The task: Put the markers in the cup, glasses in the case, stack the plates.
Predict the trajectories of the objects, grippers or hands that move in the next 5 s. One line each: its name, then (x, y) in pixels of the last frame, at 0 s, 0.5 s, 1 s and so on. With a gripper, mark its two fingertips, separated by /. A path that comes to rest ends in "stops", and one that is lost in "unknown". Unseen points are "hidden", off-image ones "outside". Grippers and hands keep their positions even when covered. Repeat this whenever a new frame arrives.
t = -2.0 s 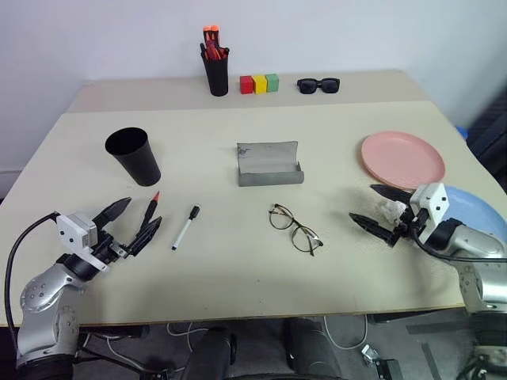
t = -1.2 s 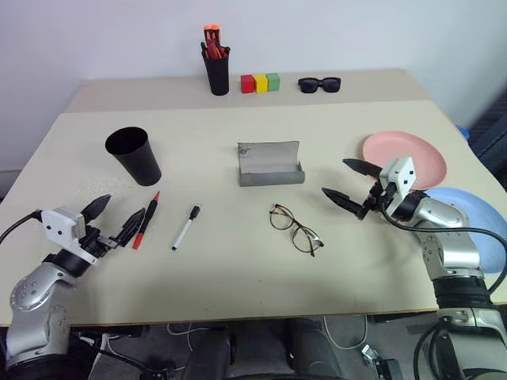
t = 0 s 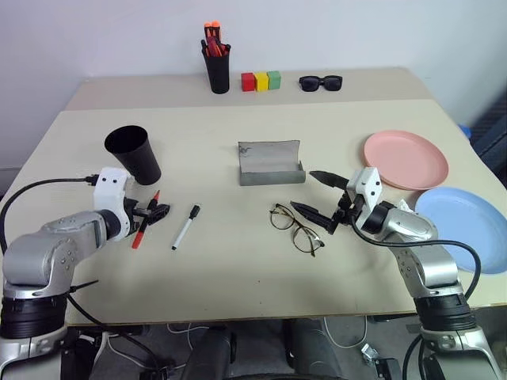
red and black marker: (145, 220) (145, 220) (144, 219) (166, 210) (110, 109) (94, 88) (115, 119) (136, 148) hidden (143, 152) (143, 152)
left gripper: (143, 203)/(170, 207) (136, 207)/(164, 211) (148, 207)/(154, 208) (173, 194)/(180, 196) (107, 88)/(115, 89) (86, 71)/(94, 72) (101, 96)/(115, 97) (140, 105)/(169, 116) (174, 175)/(204, 187) (186, 196)/(215, 208) (195, 202)/(222, 214)
right gripper: (309, 172)/(290, 201) (311, 176)/(291, 204) (314, 176)/(293, 204) (314, 173)/(294, 202) (311, 171)/(291, 199) (311, 171)/(291, 199) (311, 172)/(291, 200) (311, 171)/(291, 200) (314, 171)/(294, 201) (311, 191)/(299, 228) (313, 197)/(300, 234)

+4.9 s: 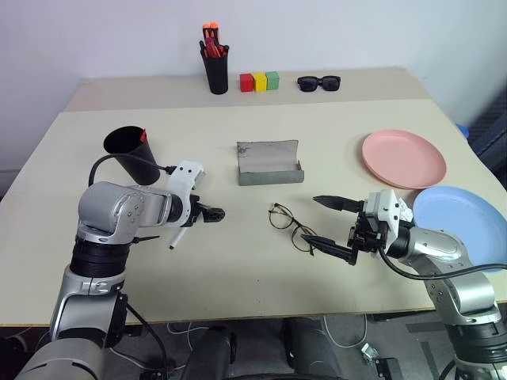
white marker with black cap: (185, 227) (185, 227) (194, 178) (167, 104) (96, 85) (110, 130) (141, 155) hidden hidden (141, 155) (141, 155)
gray glasses case: (270, 164) (270, 164) (270, 164) (270, 164) (270, 164) (270, 164) (270, 164) (270, 164) (266, 162) (262, 161) (249, 174)
left gripper: (197, 203)/(224, 215) (187, 202)/(212, 213) (196, 154)/(211, 160) (167, 76)/(174, 78) (85, 58)/(93, 58) (97, 103)/(104, 102) (86, 93)/(129, 96) (227, 96)/(253, 116) (246, 127)/(263, 141) (264, 159)/(273, 166) (256, 185)/(261, 191)
right gripper: (313, 198)/(300, 235) (311, 193)/(298, 230) (311, 192)/(297, 227) (311, 188)/(295, 221) (311, 180)/(294, 211) (312, 181)/(295, 212) (314, 179)/(295, 209) (329, 171)/(307, 199) (332, 174)/(308, 201) (335, 176)/(309, 203) (334, 177)/(309, 203)

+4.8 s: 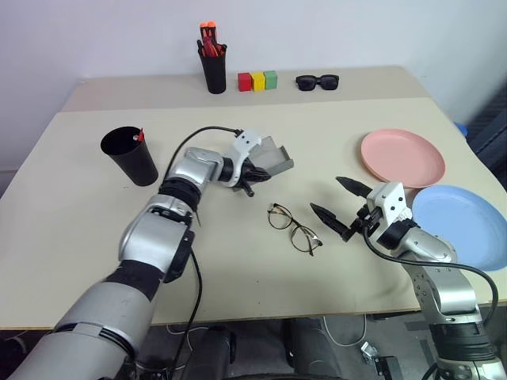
gray glasses case: (255, 162) (241, 191) (236, 204) (240, 199) (239, 195) (238, 195) (238, 195) (238, 195) (237, 195) (235, 196) (232, 192)
round-framed eyeglasses: (295, 228) (295, 228) (297, 228) (299, 227) (299, 227) (299, 227) (299, 227) (301, 227) (296, 204) (262, 174) (229, 180)
left gripper: (265, 171)/(271, 177) (241, 206)/(245, 214) (234, 220)/(238, 229) (244, 212)/(246, 224) (242, 188)/(245, 211) (220, 183)/(228, 210) (203, 182)/(214, 212) (205, 179)/(216, 211) (194, 176)/(208, 206) (168, 177)/(184, 204) (155, 186)/(170, 212)
right gripper: (335, 177)/(310, 203) (333, 176)/(308, 203) (332, 176)/(307, 203) (331, 176)/(307, 203) (325, 177)/(302, 205) (319, 192)/(300, 220) (313, 204)/(298, 229) (308, 208)/(298, 223) (302, 194)/(297, 199) (270, 166)/(265, 170) (234, 171)/(231, 175)

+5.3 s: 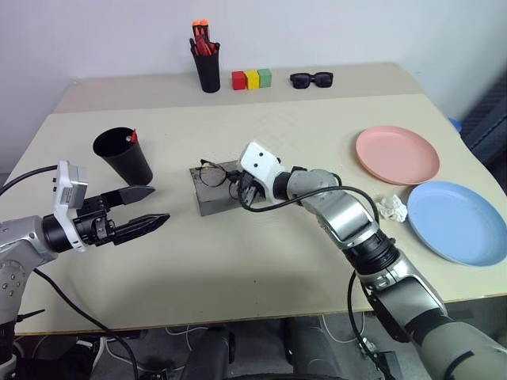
gray glasses case: (227, 187) (227, 187) (227, 187) (226, 188) (226, 188) (226, 188) (226, 188) (228, 186) (234, 180) (242, 191) (243, 196)
round-framed eyeglasses: (227, 181) (222, 161) (225, 183) (228, 196) (228, 196) (228, 196) (228, 196) (233, 190) (245, 176) (247, 198) (247, 203)
left gripper: (155, 188)/(170, 215) (156, 187)/(171, 214) (160, 189)/(176, 215) (162, 187)/(178, 214) (162, 187)/(178, 214) (162, 187)/(178, 214) (162, 187)/(178, 214) (164, 187)/(180, 214) (170, 186)/(185, 214) stops
right gripper: (231, 171)/(227, 175) (225, 152)/(221, 156) (226, 175)/(224, 180) (228, 187)/(227, 192) (228, 187)/(227, 192) (228, 187)/(227, 192) (228, 187)/(227, 192) (233, 181)/(231, 186) (245, 167)/(242, 171) (246, 191)/(244, 196) (245, 196)/(243, 201)

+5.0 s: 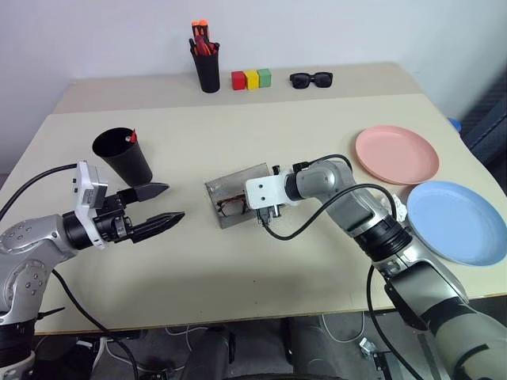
gray glasses case: (243, 196) (245, 192) (245, 192) (245, 192) (245, 192) (245, 192) (246, 194) (250, 197) (254, 200) (258, 203) (259, 204)
left gripper: (170, 185)/(185, 213) (177, 181)/(192, 209) (178, 180)/(193, 207) (177, 157)/(195, 175) (189, 130)/(196, 131) (191, 142)/(199, 143) (211, 165)/(219, 167) (221, 171)/(229, 178) (226, 168)/(234, 184) (231, 165)/(239, 191) (237, 164)/(244, 196)
right gripper: (245, 196)/(243, 201) (258, 178)/(254, 190) (266, 145)/(253, 173) (305, 145)/(286, 165) (302, 152)/(283, 171) (307, 165)/(289, 185) (302, 166)/(284, 187) (317, 166)/(298, 187) (353, 172)/(331, 190) (390, 178)/(364, 194) (427, 203)/(400, 218)

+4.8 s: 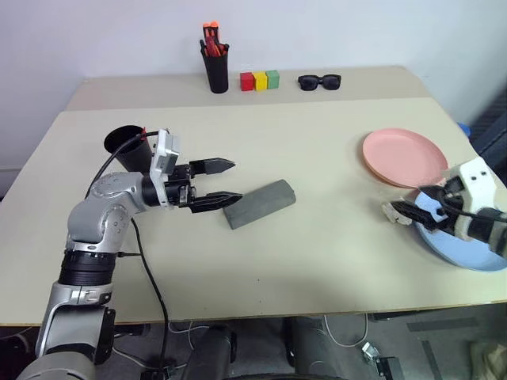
blue plate: (464, 229) (464, 229) (477, 221) (442, 165) (411, 146) (400, 155) stops
crumpled white tissue: (397, 211) (397, 211) (397, 211) (397, 211) (397, 211) (397, 211) (397, 211) (395, 197) (388, 172) hidden hidden
left gripper: (235, 164)/(243, 196) (238, 163)/(244, 196) (237, 159)/(244, 190) (221, 156)/(232, 187) (214, 156)/(228, 187) (219, 154)/(233, 185) (224, 152)/(237, 183) (225, 152)/(238, 183) (221, 148)/(235, 179) (203, 149)/(221, 179) (189, 165)/(207, 196)
right gripper: (418, 188)/(390, 203) (440, 226)/(415, 241) (445, 219)/(440, 228) (408, 171)/(403, 179) (384, 152)/(375, 162) (393, 161)/(371, 176) (406, 186)/(378, 202) (400, 189)/(383, 200) (397, 160)/(381, 170) (359, 137)/(338, 153) (332, 153)/(314, 180)

